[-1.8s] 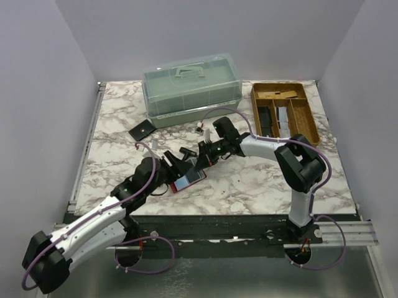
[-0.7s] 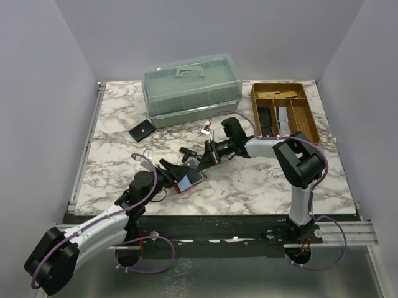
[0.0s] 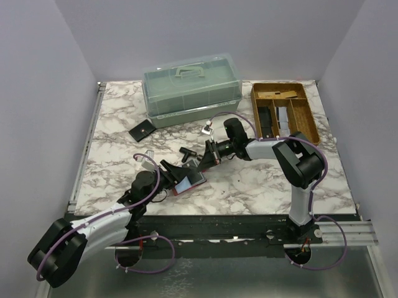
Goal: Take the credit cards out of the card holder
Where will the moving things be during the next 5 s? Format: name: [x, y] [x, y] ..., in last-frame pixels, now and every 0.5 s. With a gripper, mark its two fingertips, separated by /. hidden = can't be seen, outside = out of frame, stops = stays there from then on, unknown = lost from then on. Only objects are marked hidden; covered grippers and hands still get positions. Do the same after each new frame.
black credit card: [195, 177] [195, 177] [193, 175] [194, 176] [198, 179] [201, 177] [203, 176] [204, 175] [205, 174] [203, 173] [198, 171]
robot's left gripper: [184, 172]/[189, 168] [185, 173]/[190, 170] [185, 170]/[188, 168] [187, 173]/[189, 172] [189, 176]/[191, 174] [192, 173]/[194, 172] [194, 170]/[196, 169] [196, 168]/[197, 167] [197, 167]/[197, 167] [196, 168]/[196, 168] [190, 168]/[190, 168]

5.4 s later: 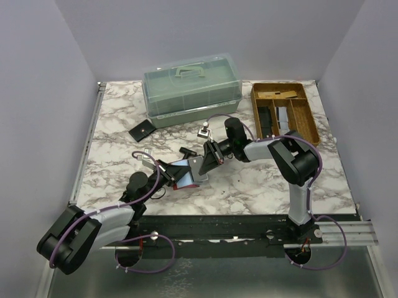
robot's right gripper: [199, 174]/[199, 174] [199, 173]/[199, 173] [199, 173]/[199, 173] [199, 173]/[199, 174] [200, 174]/[200, 174] [199, 173]/[199, 173] [199, 174]/[199, 175] [199, 172]/[199, 173] [206, 163]/[205, 163] [206, 164]/[206, 165] [204, 168]/[201, 170]

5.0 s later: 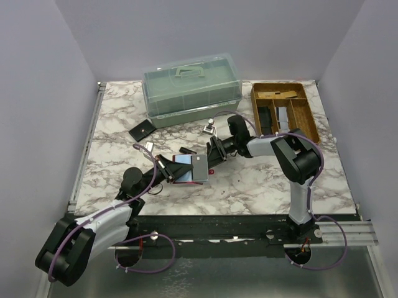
red card holder: [190, 169] [189, 167] [188, 169] [187, 174] [186, 179] stops
black credit card: [200, 168] [199, 167] [196, 168] [191, 172] [187, 176] [187, 180] stops
robot's left gripper: [192, 165]/[192, 165] [192, 163]/[192, 163] [187, 164]/[187, 164] [184, 165]/[184, 165] [181, 173]/[181, 173] [180, 178]/[180, 178] [178, 182]/[178, 182] [175, 175]/[176, 174] [176, 175]/[177, 174] [180, 175]/[181, 174] [181, 175]/[182, 174]
robot's right gripper: [204, 168]/[201, 170] [204, 169]/[204, 169] [207, 167]/[207, 167] [204, 163]/[204, 163] [206, 165]/[206, 165] [205, 166]/[205, 166] [194, 180]/[195, 178] [196, 205]/[185, 184] [192, 200]/[182, 183] [190, 193]/[184, 180] [189, 191]/[186, 185]

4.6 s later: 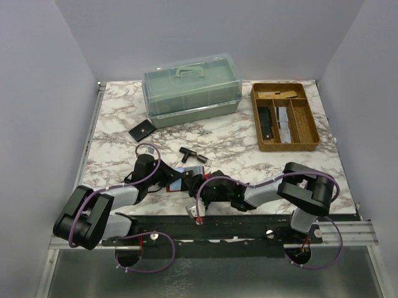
black credit card: [187, 180] [187, 180] [188, 182] [188, 178] [209, 167] [246, 140] [273, 111] [274, 111] [271, 114] [266, 115] [265, 117]
robot's left gripper: [181, 174]/[182, 173] [181, 175]/[182, 174] [180, 173]/[183, 170] [164, 151]/[172, 145] [160, 147]/[173, 142] [166, 149]/[181, 149] [164, 149]/[180, 150] [164, 148]/[180, 149] [163, 148]/[179, 149] [163, 148]/[179, 149] [171, 152]/[186, 152]
robot's right gripper: [190, 193]/[184, 182] [189, 190]/[187, 186] [186, 188]/[186, 188] [177, 180]/[177, 180] [209, 166]/[209, 166] [252, 135]/[252, 135] [278, 103]/[278, 103] [277, 104]/[277, 104] [273, 108]/[273, 108] [265, 109]/[266, 108] [268, 104]/[275, 101]

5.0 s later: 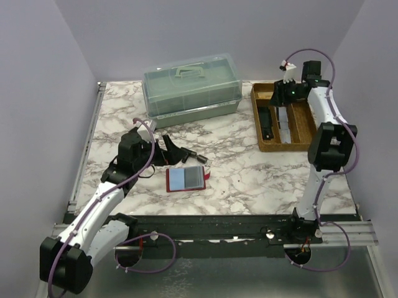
robot's left gripper: [171, 152]/[186, 152] [191, 171]/[207, 171] [184, 173]/[202, 170] [187, 176]/[206, 174] [188, 176]/[200, 175] [186, 177]/[197, 177] [186, 177]/[194, 176] [183, 178]/[189, 177] [186, 179]/[189, 177] [189, 178]/[192, 177] [191, 178]/[193, 177]
robot's right gripper: [268, 104]/[275, 101] [256, 139]/[259, 133] [256, 154]/[260, 141] [256, 154]/[260, 141] [256, 154]/[260, 141] [256, 154]/[260, 141] [256, 154]/[260, 141] [253, 154]/[255, 146] [215, 174]/[215, 174] [199, 176]/[200, 175] [199, 174]/[201, 173]

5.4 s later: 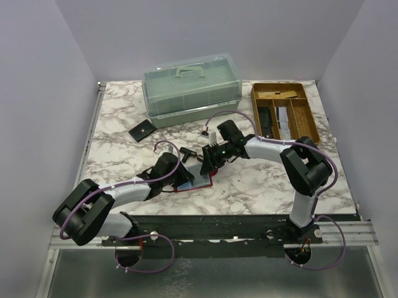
red card holder: [192, 178] [192, 178] [192, 180] [193, 181] [192, 183] [188, 187] [185, 188] [187, 184] [195, 180] [204, 175] [211, 171]
robot's left gripper: [191, 178]/[193, 177] [190, 179]/[192, 178] [190, 180]/[191, 179] [190, 183]/[191, 182] [190, 183]/[192, 181] [185, 186]/[192, 180] [181, 189]/[189, 179] [183, 185]/[188, 180] [199, 174]/[201, 172] [209, 171]/[211, 170] [209, 171]/[212, 170]
robot's right gripper: [200, 174]/[204, 172] [197, 174]/[202, 172] [195, 172]/[202, 173] [194, 173]/[201, 173] [194, 176]/[197, 176] [192, 181]/[195, 181] [189, 181]/[192, 181] [198, 176]/[200, 175] [213, 161]/[214, 159] [223, 164]/[224, 162] [227, 159]/[227, 159]

